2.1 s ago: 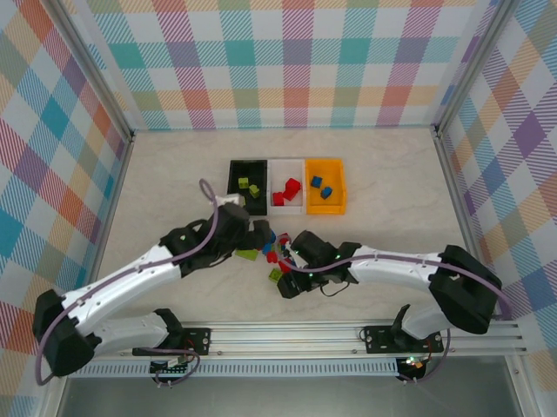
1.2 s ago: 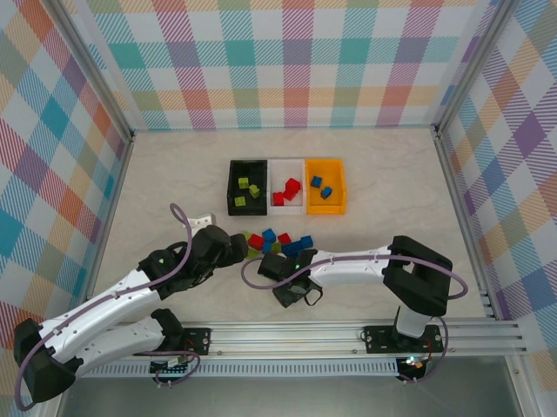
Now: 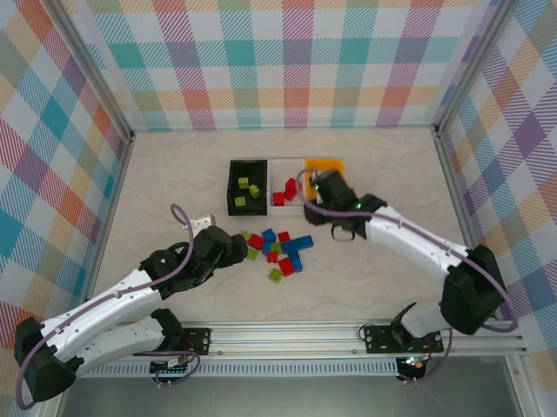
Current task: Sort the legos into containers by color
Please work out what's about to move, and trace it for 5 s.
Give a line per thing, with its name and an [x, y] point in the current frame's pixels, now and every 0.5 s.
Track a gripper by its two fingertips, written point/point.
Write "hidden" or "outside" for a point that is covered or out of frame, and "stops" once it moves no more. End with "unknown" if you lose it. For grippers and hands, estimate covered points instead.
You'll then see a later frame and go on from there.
small green brick: [275, 275] [275, 275] [275, 275] [275, 275] hidden hidden hidden hidden hidden [255, 201] [255, 201]
robot's left gripper: [207, 250]/[238, 242] [210, 256]/[242, 249] [216, 249]/[248, 245] [233, 239]/[252, 237] [268, 262]/[294, 271] [268, 271]/[283, 278] [271, 265]/[280, 268] [242, 207]/[251, 206] [241, 184]/[257, 181] [236, 183]/[263, 176] [229, 204]/[260, 196]
robot's right gripper: [308, 211]/[317, 209] [313, 183]/[326, 184] [308, 180]/[327, 181] [310, 213]/[329, 213] [315, 220]/[334, 219] [317, 219]/[336, 219] [318, 219]/[337, 219] [318, 218]/[337, 218] [318, 220]/[338, 220] [317, 222]/[337, 222] [299, 230]/[316, 227]

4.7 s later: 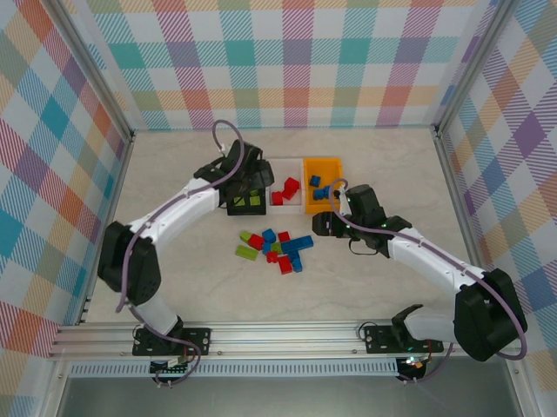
small blue brick: [297, 265] [297, 265] [297, 265] hidden hidden hidden hidden hidden [318, 180] stops
robot's left gripper: [234, 183]/[264, 174] [218, 229]/[248, 220] [204, 248]/[232, 236] [203, 251]/[233, 239] [204, 251]/[233, 239] [205, 253]/[234, 241] [212, 254]/[241, 244] [233, 236]/[263, 232] [257, 228]/[279, 232] [260, 232]/[273, 236] [285, 211]/[297, 214]
robot's right gripper: [315, 223]/[333, 223] [284, 234]/[301, 229] [280, 241]/[296, 235] [291, 273]/[307, 266] [292, 270]/[302, 266] [298, 252]/[303, 250] [315, 184]/[321, 184] [310, 181]/[327, 182] [319, 205]/[336, 207] [320, 204]/[338, 205] [334, 207]/[352, 211]

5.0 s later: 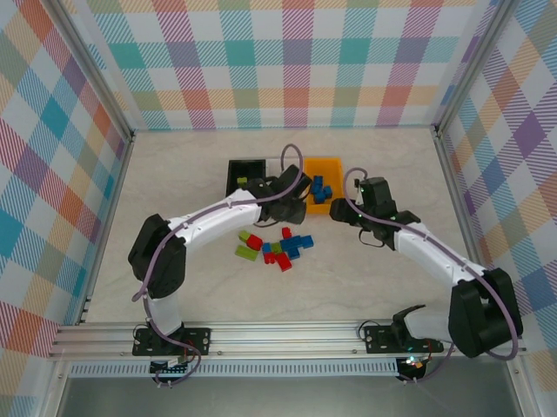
small red brick: [286, 233] [286, 233] [286, 233] hidden [286, 233] hidden hidden hidden [278, 179] stops
robot's left gripper: [286, 210]/[297, 213] [319, 179]/[331, 180] [302, 180]/[332, 181] [232, 222]/[264, 217] [200, 241]/[232, 232] [198, 243]/[231, 233] [201, 244]/[233, 235] [221, 248]/[248, 242] [246, 242]/[266, 238] [260, 251]/[279, 253] [261, 256]/[273, 258]
robot's right gripper: [334, 208]/[353, 211] [340, 217]/[358, 220] [329, 221]/[346, 224] [283, 231]/[299, 227] [279, 229]/[292, 225] [282, 230]/[287, 228] [281, 184]/[287, 183] [275, 179]/[292, 177] [293, 197]/[310, 195] [305, 207]/[322, 205] [310, 206]/[328, 204]

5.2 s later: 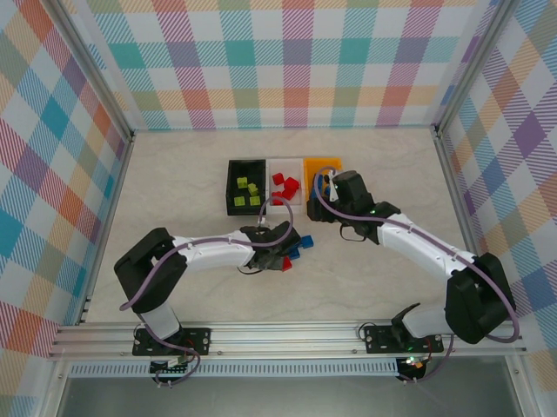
red brick: [285, 262] [285, 262] [285, 262] hidden hidden hidden hidden hidden [279, 189] stops
small blue brick: hidden [266, 249] [266, 249] [266, 249] [266, 249] [266, 249] [266, 249] [266, 249] [266, 249] [270, 258] [274, 266]
robot's left gripper: [262, 257]/[272, 258] [276, 232]/[285, 232] [286, 181]/[294, 181] [272, 184]/[302, 183] [225, 216]/[258, 211] [203, 236]/[236, 228] [198, 248]/[230, 240] [219, 252]/[246, 246] [234, 234]/[252, 229] [238, 233]/[247, 230] [233, 228]/[239, 226]
robot's right gripper: [311, 206]/[329, 204] [317, 205]/[334, 205] [316, 217]/[332, 217] [289, 258]/[305, 253] [275, 271]/[291, 264] [279, 264]/[287, 260] [285, 188]/[293, 187] [276, 177]/[292, 177] [289, 188]/[306, 187] [292, 190]/[308, 189] [294, 196]/[311, 194]

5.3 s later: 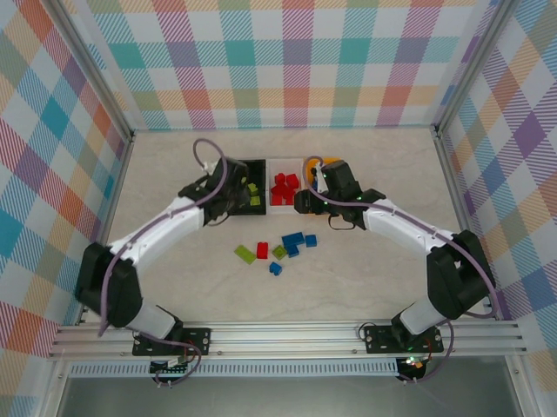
red brick: [262, 250] [262, 250] [262, 250] [262, 250] hidden hidden hidden [281, 179] stops
robot's left gripper: [233, 194]/[238, 192] [235, 186]/[255, 180] [212, 201]/[242, 189] [191, 249]/[219, 234] [191, 252]/[219, 237] [194, 254]/[222, 241] [202, 254]/[230, 241] [223, 256]/[249, 246] [232, 258]/[255, 251] [239, 253]/[246, 251] [238, 209]/[245, 207]
robot's right gripper: [297, 202]/[313, 200] [293, 218]/[310, 215] [257, 246]/[273, 239] [251, 249]/[268, 240] [257, 251]/[267, 245] [264, 202]/[274, 199] [278, 179]/[295, 176] [285, 193]/[303, 190] [297, 203]/[316, 200] stops

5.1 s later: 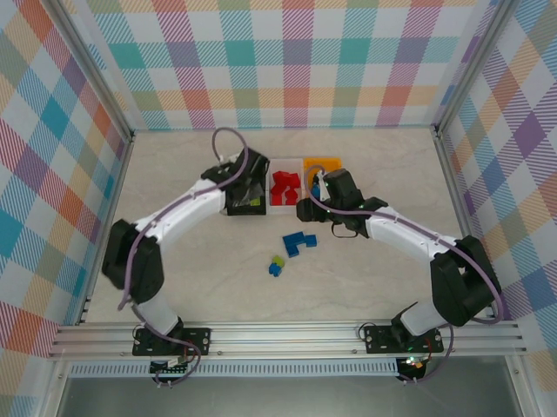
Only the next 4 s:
small blue brick: [275, 270] [275, 270] [275, 270] hidden hidden hidden hidden hidden [319, 176]
robot's left gripper: [241, 193]/[248, 190] [241, 184]/[254, 180] [234, 185]/[264, 175] [210, 227]/[241, 216] [206, 234]/[236, 222] [212, 239]/[243, 228] [237, 248]/[266, 243] [254, 254]/[277, 253] [267, 253]/[276, 253]
robot's right gripper: [300, 209]/[318, 207] [297, 225]/[313, 222] [272, 278]/[286, 269] [268, 278]/[281, 271] [267, 267]/[273, 264] [291, 234]/[297, 232] [316, 170]/[323, 171] [313, 169]/[329, 170] [320, 211]/[336, 212]

